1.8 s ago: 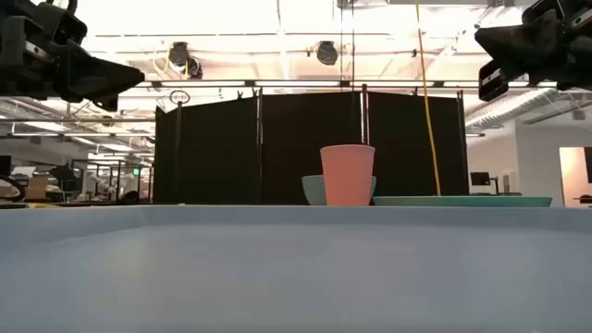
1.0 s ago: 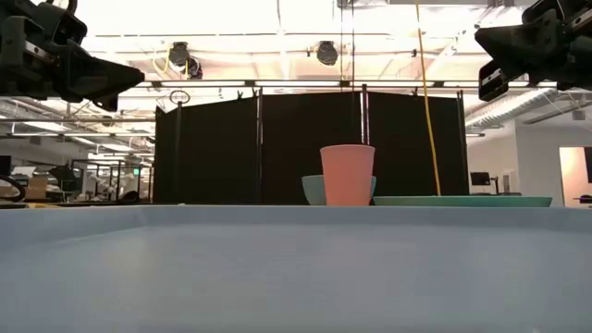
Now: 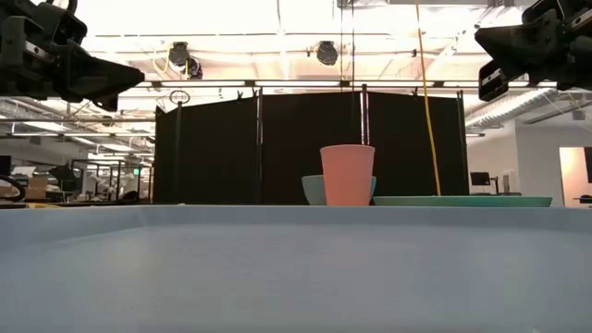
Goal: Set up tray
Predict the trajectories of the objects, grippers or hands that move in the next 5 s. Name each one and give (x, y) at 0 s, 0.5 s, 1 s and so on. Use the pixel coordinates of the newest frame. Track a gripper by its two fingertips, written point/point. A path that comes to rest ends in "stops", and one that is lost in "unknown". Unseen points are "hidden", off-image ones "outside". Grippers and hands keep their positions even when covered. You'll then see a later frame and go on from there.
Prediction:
robot's left gripper: (144, 78)/(140, 75) (144, 78)/(140, 75) (144, 78)/(140, 75) (144, 78)/(140, 75) (144, 78)/(140, 75) (144, 78)/(140, 75) (144, 69)/(140, 66) (146, 60)/(142, 56) (149, 65)/(147, 62) (149, 67)/(147, 64) (149, 72)/(147, 69)
robot's right gripper: (474, 69)/(474, 69) (474, 69)/(474, 69) (474, 69)/(474, 69) (474, 69)/(474, 69) (474, 69)/(474, 69) (474, 69)/(474, 69) (475, 64)/(475, 64) (448, 82)/(448, 82) (434, 109)/(436, 110) (428, 150)/(438, 149) (447, 197)/(454, 196)

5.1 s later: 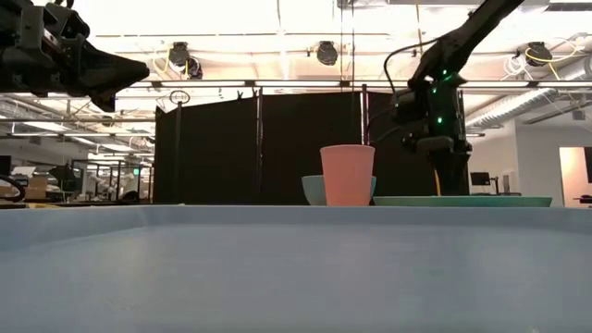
green plate: (462, 203) (459, 203) (457, 203) (453, 199) (445, 181) (437, 163) (426, 133) (426, 76) (458, 27) (488, 2) (504, 79)
robot's right gripper: (448, 204)/(456, 202) (456, 222)/(464, 219) (469, 228)/(471, 227) (476, 224)/(476, 224) (467, 194)/(467, 194) (458, 174)/(458, 174) (448, 140)/(448, 140) (429, 101)/(429, 101) (433, 60)/(433, 60) (451, 47)/(451, 47) (472, 135)/(472, 135)

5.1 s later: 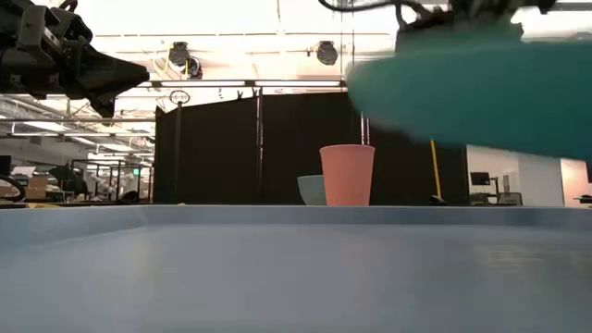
green plate: (509, 100) (517, 192) (516, 208) (518, 219) stops
robot's left gripper: (149, 77)/(147, 72) (149, 77)/(147, 73) (149, 77)/(147, 73) (149, 77)/(147, 73) (149, 79)/(147, 75) (149, 84)/(147, 79) (159, 89)/(159, 86) (225, 86)/(226, 86) (297, 118)/(301, 115) (329, 147)/(338, 147) (309, 170)/(322, 171)
robot's right gripper: (483, 151)/(483, 151) (490, 186)/(490, 186) (485, 200)/(485, 201) (484, 200)/(478, 202) (409, 83)/(407, 84) (448, 5)/(448, 5) (451, 87)/(451, 87) (450, 89)/(450, 89) (450, 87)/(450, 87) (448, 91)/(448, 91) (447, 100)/(447, 100)

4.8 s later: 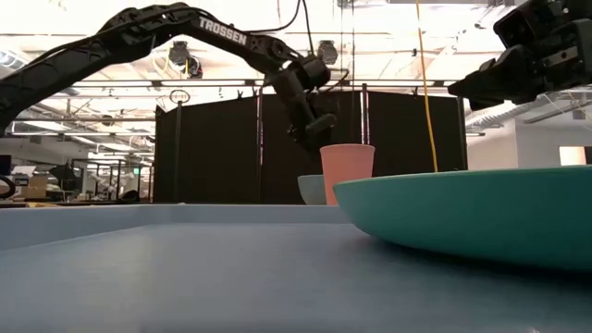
blue bowl: (333, 192) (333, 192) (333, 192) (333, 192) (333, 192) (335, 192) (341, 191) (343, 129) (374, 51) (459, 61) (514, 93)
robot's left gripper: (319, 161)/(329, 163) (306, 170)/(321, 172) (297, 173)/(316, 174) (297, 175)/(318, 174) (300, 183)/(318, 185) (310, 186)/(320, 188) (322, 183)/(322, 183) (326, 125)/(326, 124) (358, 67)/(358, 67) (429, 47)/(430, 47) (450, 134)/(450, 134)

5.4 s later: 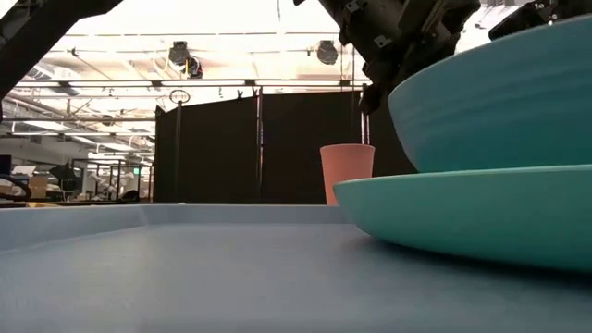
blue bowl: (535, 117) (552, 135) (560, 142) stops
robot's left gripper: (461, 130)/(462, 130) (484, 148)/(485, 147) (486, 153)/(496, 148) (445, 82)/(454, 70) outside (204, 37)/(204, 37) (172, 79)/(171, 79) (177, 88)/(176, 86) (178, 84)/(178, 83) (178, 88)/(177, 87) (178, 89)/(177, 87)
robot's right gripper: (443, 107)/(443, 107) (442, 109)/(442, 109) (442, 109)/(442, 109) (443, 110)/(443, 110) (447, 109)/(447, 109) (446, 106)/(446, 106) (446, 106)/(446, 106) (410, 100)/(410, 100) (368, 111)/(369, 112) (357, 143)/(363, 149) (346, 157)/(348, 162)

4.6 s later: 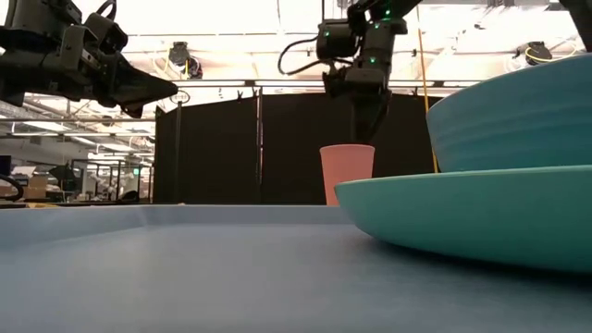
pink cup: (348, 179) (348, 179) (352, 178) (357, 178) (345, 90) (388, 14) (427, 21) (408, 10) (355, 34) (320, 96) (309, 144)
robot's right gripper: (359, 153)/(363, 158) (342, 159)/(343, 163) (346, 184)/(347, 187) (349, 189)/(349, 189) (329, 104)/(329, 104) (382, 4)/(381, 4) (413, 39)/(413, 39) (405, 26)/(405, 26) (330, 52)/(330, 52) (298, 118)/(298, 118) (288, 161)/(288, 161)

